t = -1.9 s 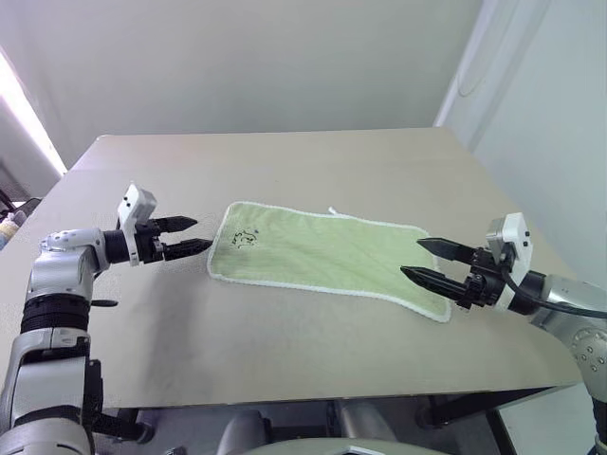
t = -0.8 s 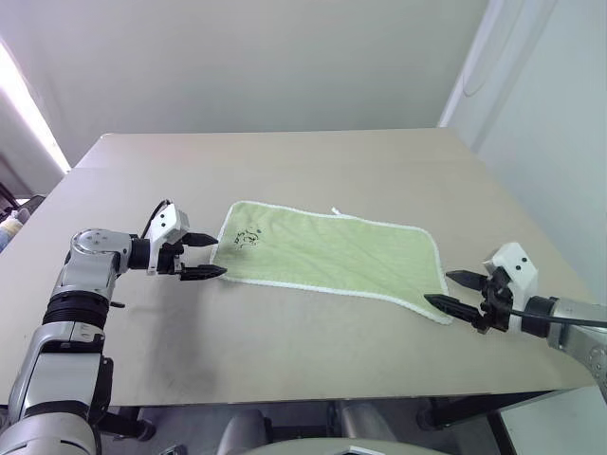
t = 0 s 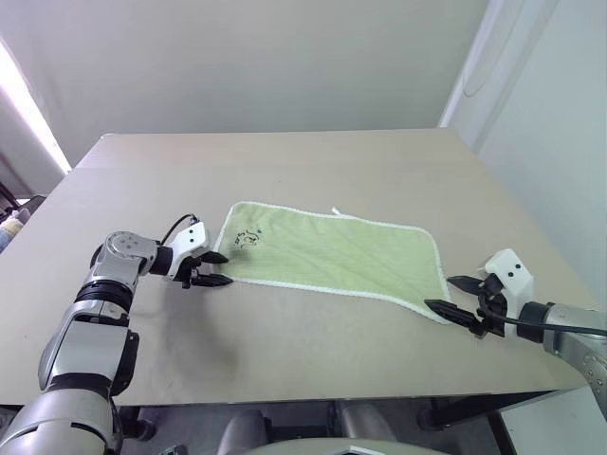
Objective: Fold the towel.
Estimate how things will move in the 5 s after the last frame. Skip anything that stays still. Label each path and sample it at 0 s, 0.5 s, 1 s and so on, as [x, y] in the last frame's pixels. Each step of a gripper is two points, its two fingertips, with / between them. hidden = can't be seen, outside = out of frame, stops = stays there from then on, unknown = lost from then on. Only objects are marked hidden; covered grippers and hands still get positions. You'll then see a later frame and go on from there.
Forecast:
light green towel: [327, 255] [329, 256] [329, 256] [331, 245] [338, 206] [336, 210] [332, 227] [326, 260] [322, 270] stops
left gripper: [229, 261]/[233, 281] [225, 270]/[229, 275] [225, 270]/[228, 275] [223, 238]/[225, 242] [234, 172]/[236, 175] [224, 186]/[226, 188] [207, 221]/[210, 224] [188, 259]/[191, 263] [194, 256]/[197, 259] [222, 240]/[225, 243] [230, 237]/[232, 240]
right gripper: [446, 279]/[424, 301] [450, 289]/[429, 314] [444, 301]/[429, 322] [447, 279]/[443, 287] [463, 190]/[460, 194] [467, 197]/[462, 202] [467, 233]/[460, 239] [466, 290]/[460, 297] [454, 293]/[447, 299] [438, 269]/[433, 273] [432, 257]/[428, 260]

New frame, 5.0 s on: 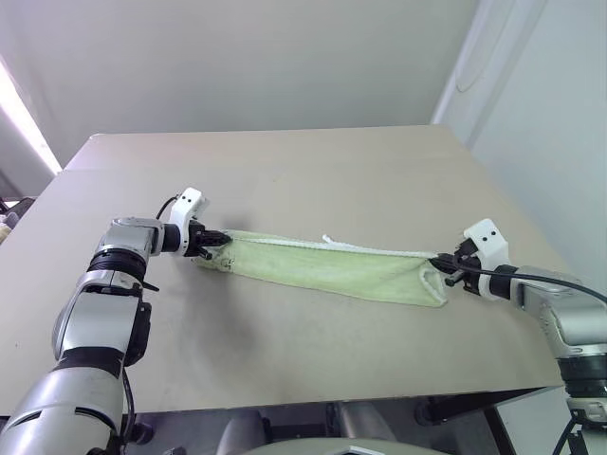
left gripper: [230, 237]/[232, 240] [224, 219]/[242, 226] [228, 175]/[246, 189] [261, 213]/[270, 233] [294, 250]/[295, 277] [290, 250]/[292, 276] [286, 249]/[288, 275] [284, 252]/[286, 277] stops
right gripper: [432, 257]/[428, 260] [439, 245]/[418, 259] [454, 243]/[447, 235] [440, 272]/[433, 258] [426, 301]/[419, 281] [428, 300]/[421, 279] [428, 300]/[419, 278] [436, 305]/[428, 282] [443, 310]/[436, 287] [452, 316]/[446, 292] [442, 304]/[434, 280]

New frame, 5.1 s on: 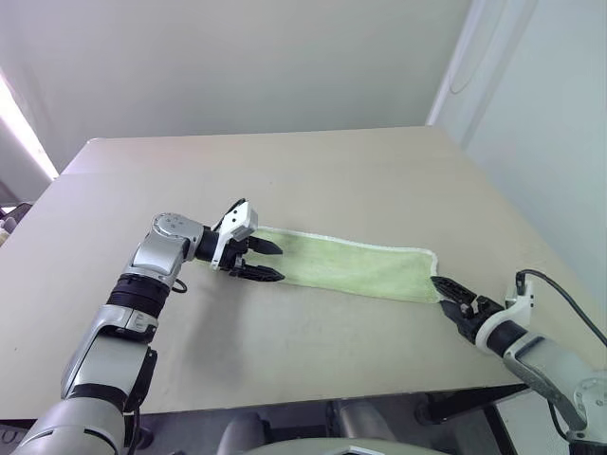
light green towel: [317, 264] [305, 264] [315, 265] [359, 271] [354, 272] [332, 270] [325, 268] stops
left gripper: [283, 252]/[285, 277] [281, 251]/[284, 276] [281, 248]/[286, 272] [277, 238]/[283, 261] [277, 232]/[283, 253] [275, 228]/[283, 250] [273, 227]/[281, 249] [271, 228]/[279, 250] [263, 228]/[272, 248] [247, 229]/[258, 248] [227, 239]/[242, 250]
right gripper: [439, 300]/[431, 277] [422, 297]/[409, 265] [424, 284]/[420, 278] [475, 294]/[471, 288] [448, 266]/[444, 261] [366, 281]/[362, 276] [349, 274]/[344, 269] [336, 266]/[331, 259] [351, 244]/[344, 240] [351, 243]/[329, 257] [372, 207]/[341, 212]

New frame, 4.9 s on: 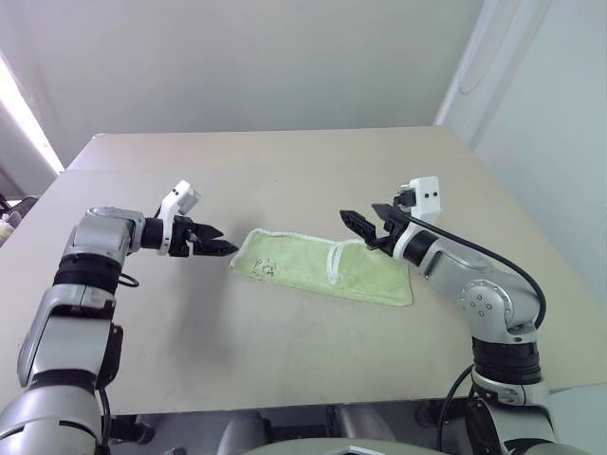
light green towel: [323, 268] [323, 268] [324, 268] [305, 267] [282, 269] [289, 269] [300, 273] [303, 274] stops
left gripper: [224, 234]/[239, 248] [237, 256]/[253, 255] [252, 263]/[258, 263] [235, 258]/[239, 258] [218, 258]/[221, 257] [255, 253]/[258, 252] [294, 272]/[298, 271] [313, 277]/[317, 276] [309, 260]/[315, 278] [288, 216]/[293, 245] [292, 229]/[294, 264]
right gripper: [372, 205]/[340, 210] [375, 217]/[345, 218] [383, 228]/[353, 228] [389, 239]/[359, 246] [377, 245]/[350, 260] [373, 251]/[348, 275] [383, 255]/[354, 279] [387, 260]/[358, 283] [386, 252]/[356, 274] [367, 221]/[338, 239] [324, 237]/[301, 256]

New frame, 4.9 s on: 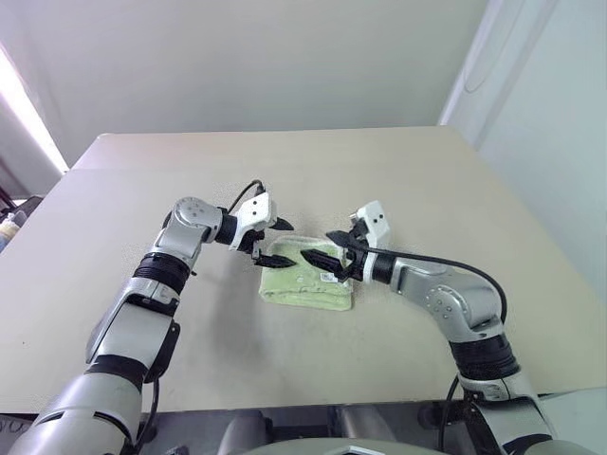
light green towel: [305, 274] [304, 274] [303, 275] [303, 275] [302, 275] [305, 272] [309, 268] [324, 254] [365, 254] [407, 253] [422, 254]
left gripper: [294, 228]/[297, 264] [282, 232]/[283, 267] [269, 235]/[269, 270] [259, 242]/[259, 275] [269, 243]/[272, 276] [269, 240]/[274, 272] [267, 236]/[274, 267] stops
right gripper: [325, 234]/[301, 251] [320, 247]/[302, 274] [315, 261]/[303, 297] [307, 269]/[300, 312] [309, 270]/[303, 310] [309, 269]/[305, 299] [309, 268]/[307, 284] [328, 251]/[324, 260] [369, 251]/[357, 265] [410, 251]/[390, 270] [429, 237]/[404, 257]

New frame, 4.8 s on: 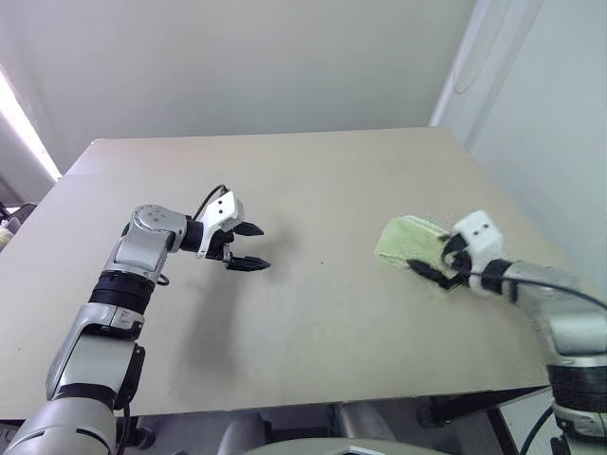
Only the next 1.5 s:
left gripper: [265, 233]/[271, 264] [264, 233]/[271, 264] [262, 232]/[270, 263] [250, 224]/[261, 253]
right gripper: [437, 238]/[407, 262] [418, 235]/[399, 249] [411, 225]/[397, 232] [428, 218]/[398, 237]

